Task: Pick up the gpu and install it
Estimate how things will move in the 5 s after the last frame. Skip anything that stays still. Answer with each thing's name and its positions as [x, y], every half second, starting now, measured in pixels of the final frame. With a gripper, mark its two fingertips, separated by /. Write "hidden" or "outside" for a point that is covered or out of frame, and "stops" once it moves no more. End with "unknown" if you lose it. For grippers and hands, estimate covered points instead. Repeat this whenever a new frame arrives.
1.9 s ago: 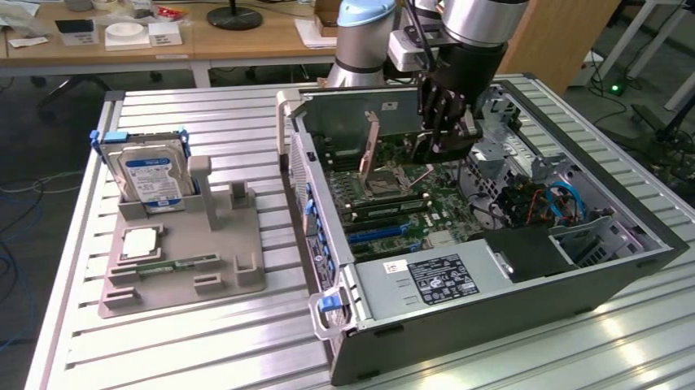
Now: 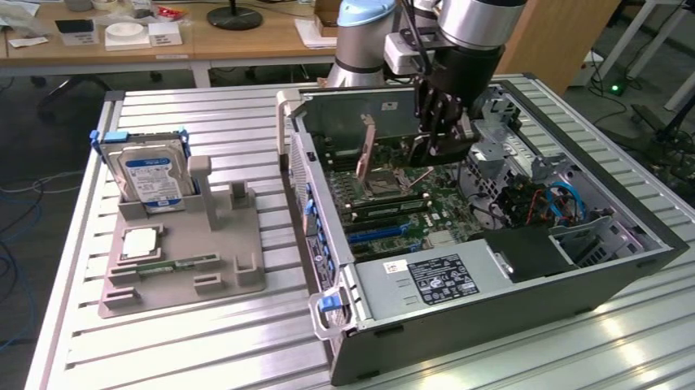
graphics card with metal bracket: [413, 154] [411, 156] [409, 160] [407, 164] [404, 167] [402, 170] [400, 173] [399, 178] [397, 182] stops
gripper: [422, 153]/[427, 162] [421, 155]/[425, 165] [419, 160]/[424, 170] [416, 163]/[420, 173] [415, 167]/[420, 176] [413, 169]/[417, 179] [410, 173]/[415, 183] [410, 178]/[415, 188] [408, 181]/[413, 190] stops

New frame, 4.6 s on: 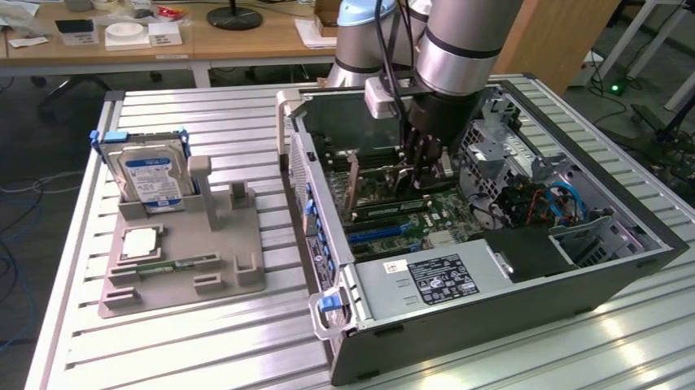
graphics card with metal bracket: [396, 184] [396, 185] [396, 186] [395, 186] [394, 187] [393, 188] [391, 193] [390, 197] [388, 201] stops
gripper: [408, 184]/[412, 193] [407, 185]/[412, 195] [407, 185]/[412, 195] [407, 185]/[412, 195] [407, 185]/[411, 195] [404, 187]/[408, 197] [403, 191]/[407, 201] [402, 195]/[406, 205] [400, 199]/[404, 209] stops

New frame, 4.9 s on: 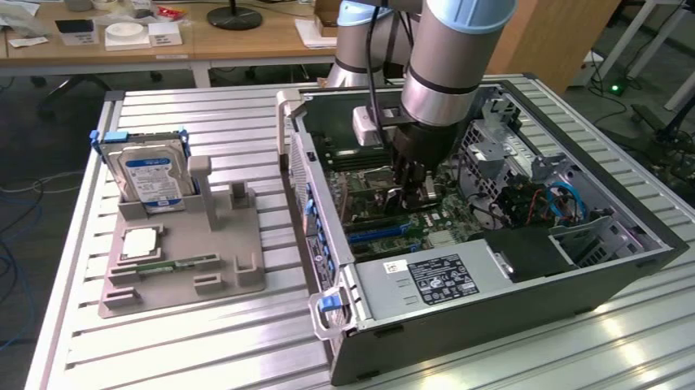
graphics card with metal bracket: [386, 204] [385, 205] [384, 207] [382, 210] [381, 213] [380, 215] [379, 216] stops
gripper: [397, 202]/[401, 212] [398, 203]/[401, 213] [396, 204]/[399, 214] [395, 209]/[399, 218] [392, 213]/[396, 222] [390, 215]/[394, 224] [389, 216]/[392, 226] [387, 217]/[390, 227] stops

